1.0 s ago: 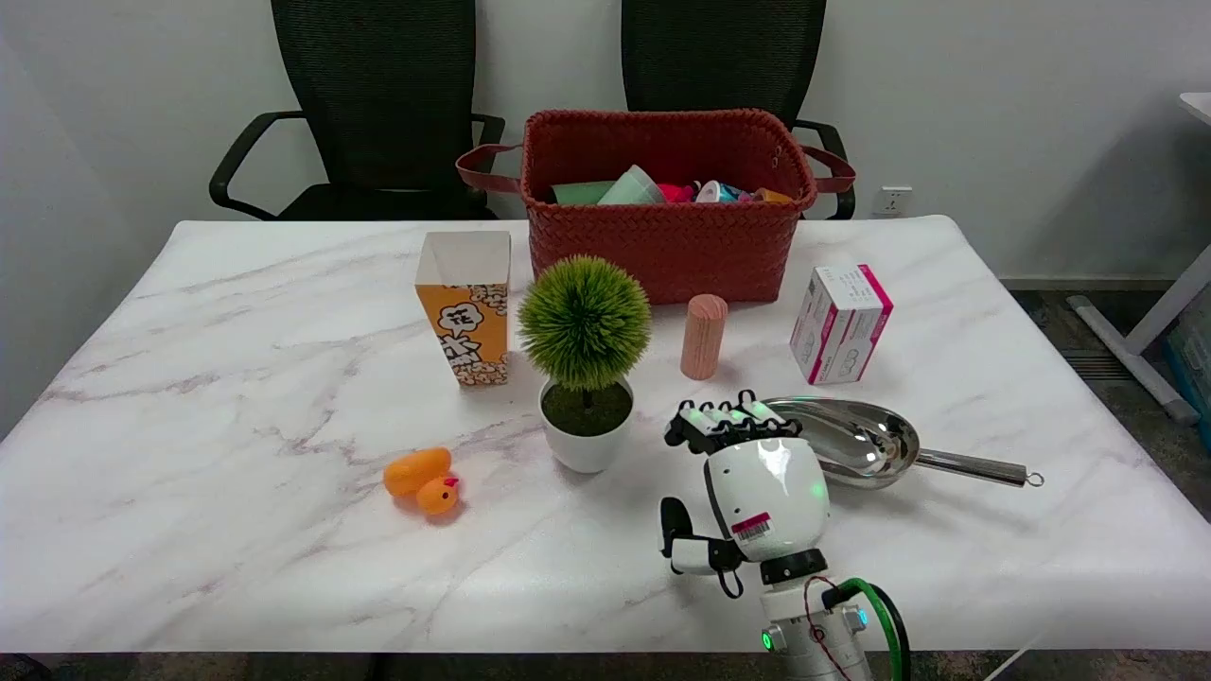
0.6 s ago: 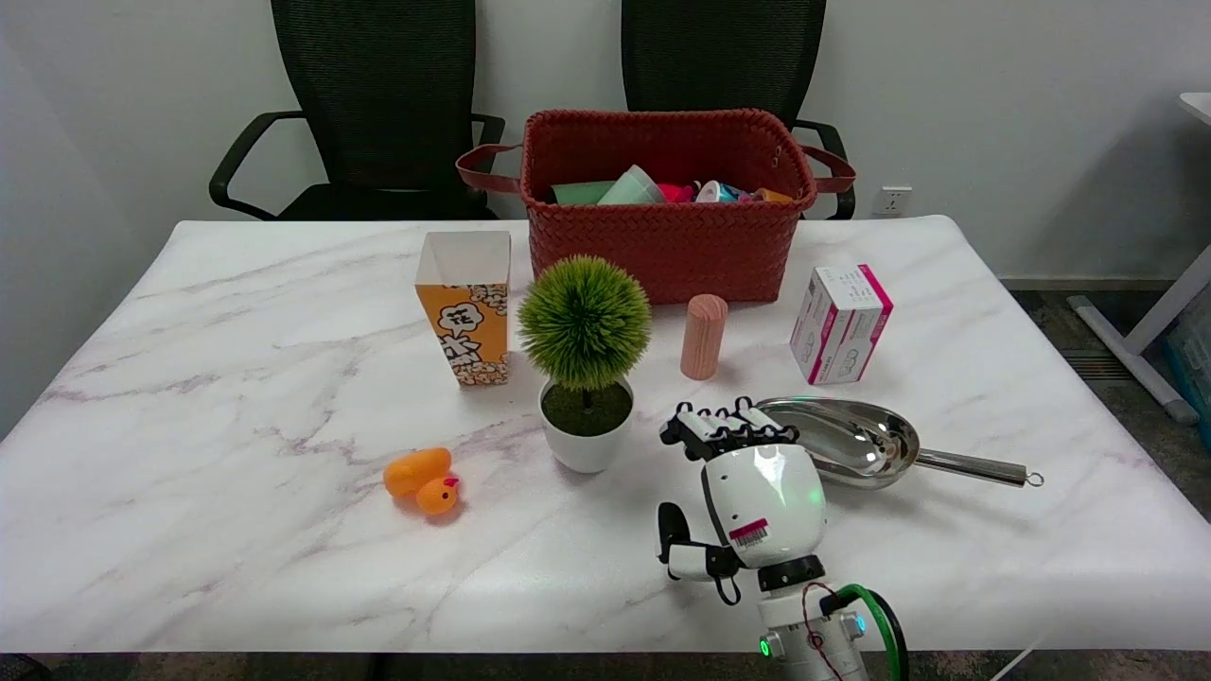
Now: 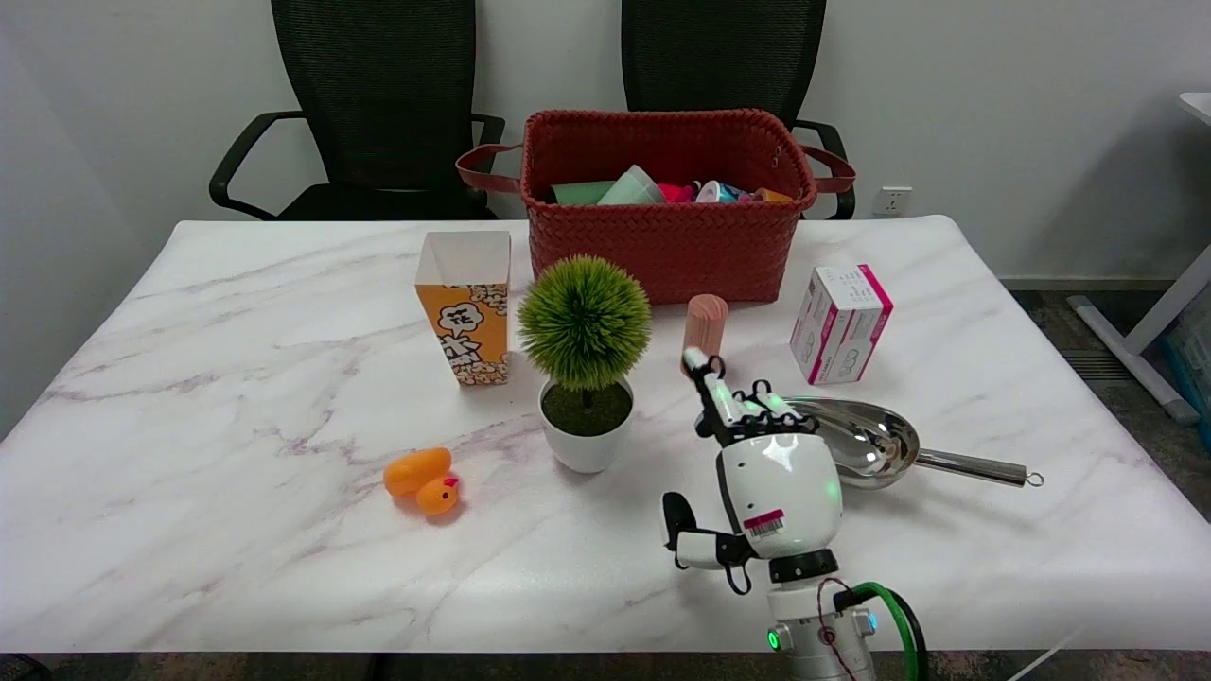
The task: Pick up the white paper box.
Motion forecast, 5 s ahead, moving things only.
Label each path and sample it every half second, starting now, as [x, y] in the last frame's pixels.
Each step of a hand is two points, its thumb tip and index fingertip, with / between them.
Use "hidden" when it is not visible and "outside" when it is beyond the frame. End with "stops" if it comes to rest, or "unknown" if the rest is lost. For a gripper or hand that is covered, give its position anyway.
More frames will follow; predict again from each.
white five-fingered robot hand: [674, 496]/[689, 354] [664, 518]/[736, 312] [670, 539]/[806, 276] [687, 481]/[891, 238] [706, 397]/[942, 210] [740, 335]/[971, 208] [766, 291]/[971, 210] [773, 297]/[975, 218] [788, 289]/[974, 232] [792, 289]/[961, 247] [785, 295]/[945, 256]

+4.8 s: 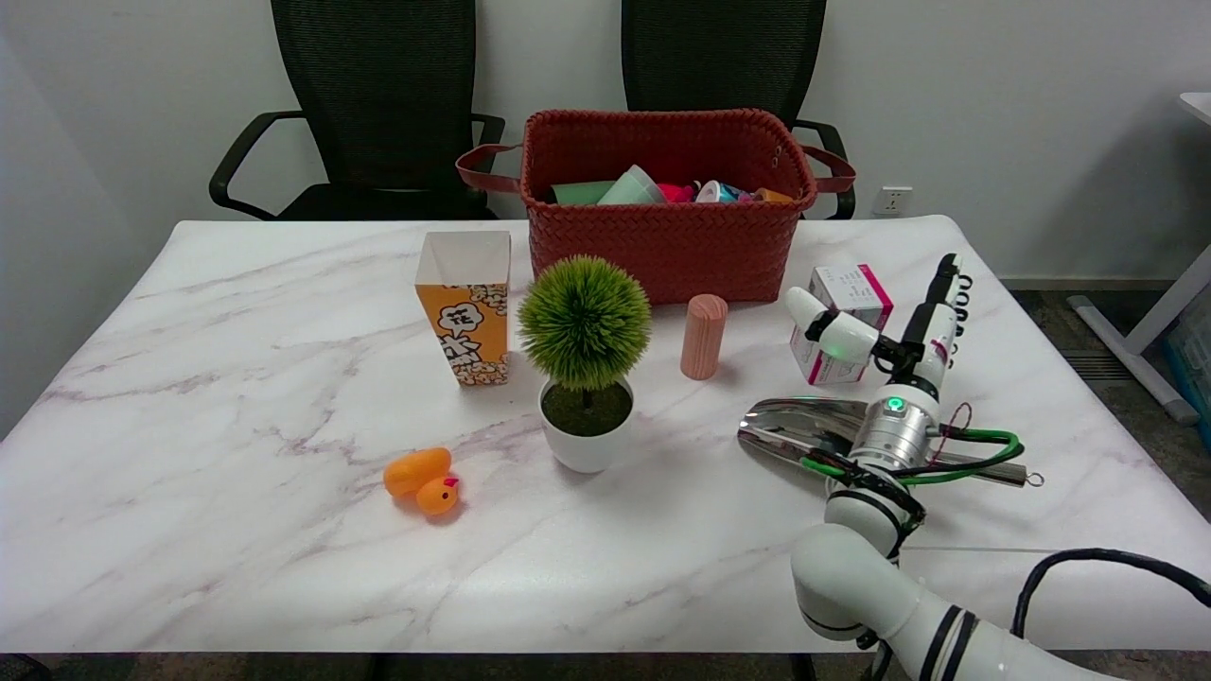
white and pink paper box: [840, 325] [840, 325] [840, 325] [840, 325] [840, 325] [840, 325] [838, 326] [831, 325] [827, 312] stops
white five-fingered robot hand: [789, 293]/[950, 255] [780, 299]/[937, 257] [779, 300]/[933, 261] [778, 302]/[930, 265] [778, 303]/[926, 270] [779, 305]/[922, 276] [789, 305]/[900, 281] [800, 301]/[872, 288] [804, 284]/[872, 276] [801, 270]/[864, 260] [803, 256]/[863, 250]

